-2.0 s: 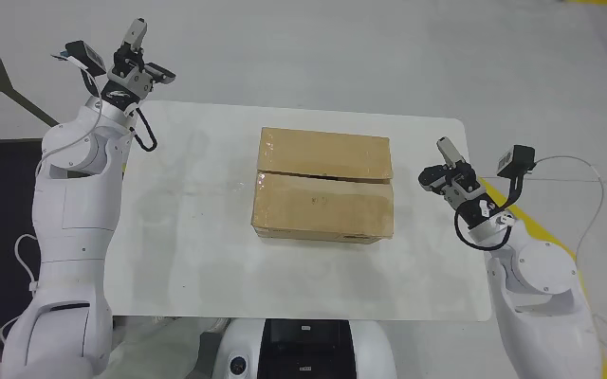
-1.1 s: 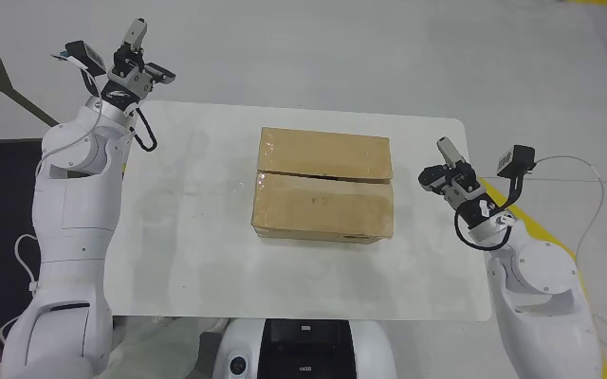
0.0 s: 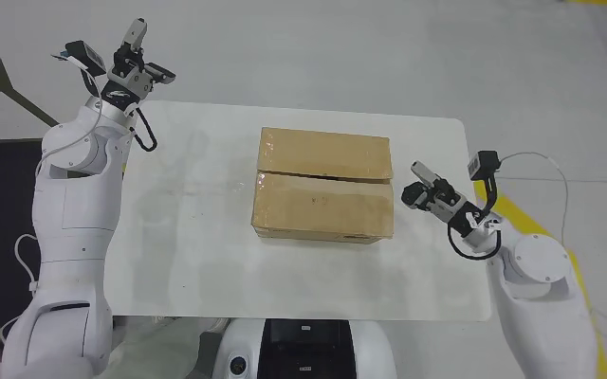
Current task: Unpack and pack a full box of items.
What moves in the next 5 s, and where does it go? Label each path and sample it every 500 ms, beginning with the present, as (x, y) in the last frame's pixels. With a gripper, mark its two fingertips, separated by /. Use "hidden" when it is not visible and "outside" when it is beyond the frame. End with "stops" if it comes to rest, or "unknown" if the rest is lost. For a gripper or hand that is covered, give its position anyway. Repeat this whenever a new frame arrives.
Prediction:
robot's right gripper: (415, 163)/(405, 189) (408, 167)/(401, 194) (401, 170)/(392, 194) (406, 185)/(391, 204) (402, 209)/(385, 221) (372, 254)/(368, 254) (344, 271)/(353, 270) (328, 280)/(352, 281) (322, 273)/(350, 279) (319, 270)/(348, 278) (320, 265)/(343, 271)

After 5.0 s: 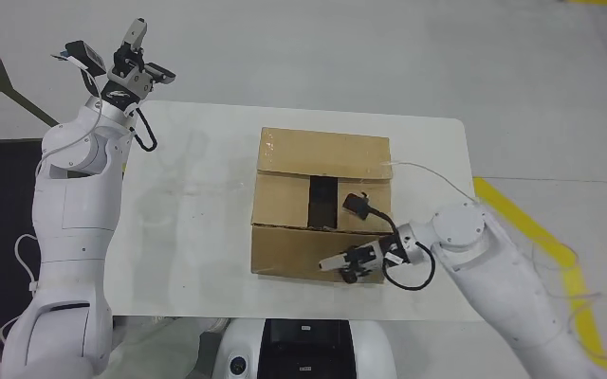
robot's left gripper: (168, 63)/(139, 20) (168, 63)/(139, 20) (168, 63)/(139, 20) (168, 63)/(139, 20) (168, 63)/(139, 20) (203, 89)/(170, 60) (239, 134)/(202, 110) (264, 172)/(232, 152) (282, 185)/(269, 168) (272, 181)/(265, 162) (273, 157)/(259, 131)
robot's right gripper: (320, 265)/(343, 271) (367, 213)/(366, 231) (414, 191)/(404, 211) (433, 180)/(416, 202) stops

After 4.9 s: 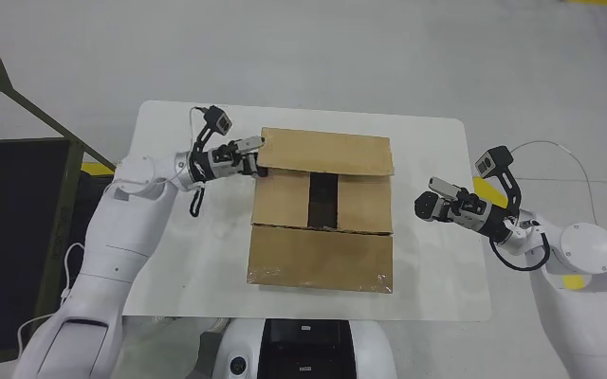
robot's left gripper: (271, 163)/(260, 139) (279, 129)/(257, 90) (283, 95)/(256, 46) (291, 88)/(277, 41) (284, 99)/(283, 60) (278, 110)/(292, 82) (270, 82)/(280, 52) (243, 51)/(231, 15) (221, 75)/(211, 51) (195, 82)/(176, 59) (189, 86)/(167, 65)

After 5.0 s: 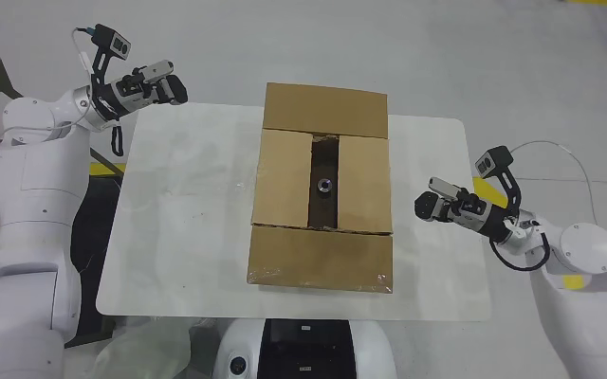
robot's right gripper: (433, 180)/(416, 202) (370, 184)/(373, 207) (344, 184)/(354, 207) (320, 190)/(335, 210) (302, 183)/(319, 205) (291, 186)/(306, 211) (294, 176)/(296, 205) (269, 179)/(267, 202) (233, 187)/(243, 203) (224, 190)/(239, 203) (211, 201)/(233, 210)

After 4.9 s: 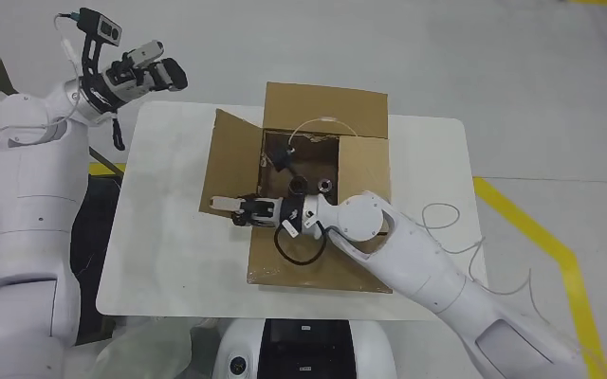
robot's left gripper: (187, 70)/(156, 46) (224, 111)/(215, 89) (229, 125)/(232, 103) (240, 140)/(253, 121) (240, 125)/(250, 106) (257, 116)/(269, 100) (292, 126)/(317, 116) (294, 126)/(321, 117) (319, 144)/(354, 141) (334, 160)/(374, 157) (342, 161)/(383, 157)
robot's right gripper: (212, 202)/(234, 210) (208, 196)/(231, 206) (244, 184)/(258, 195) (293, 177)/(295, 191) (303, 180)/(302, 193) (317, 199)/(318, 210) (340, 203)/(337, 216) (340, 203)/(337, 216) (334, 221)/(334, 229) (352, 232)/(346, 239) (351, 236)/(347, 243)

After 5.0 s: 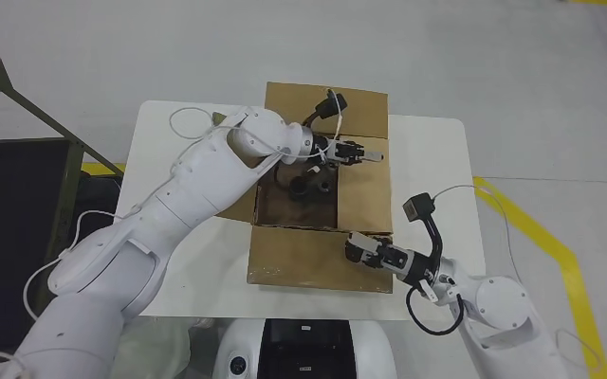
brown cardboard box: (323, 185) (325, 185) (326, 185) (326, 185) (326, 185) (326, 185) (326, 185) (323, 185) (318, 185) (309, 185) (309, 185)
robot's left gripper: (342, 161)/(383, 157) (358, 153)/(388, 143) (364, 158)/(387, 149) (337, 130)/(351, 117) (292, 115)/(296, 101) (256, 106)/(241, 89) (216, 91)/(187, 68) (190, 80)/(157, 54) stops
robot's right gripper: (351, 236)/(347, 243) (336, 239)/(339, 248) (357, 214)/(354, 226) (407, 206)/(391, 213) (430, 181)/(416, 199) (430, 160)/(423, 186) (413, 145)/(412, 177) (412, 139)/(412, 172) (379, 137)/(388, 167) (383, 131)/(399, 158) (328, 152)/(370, 154)

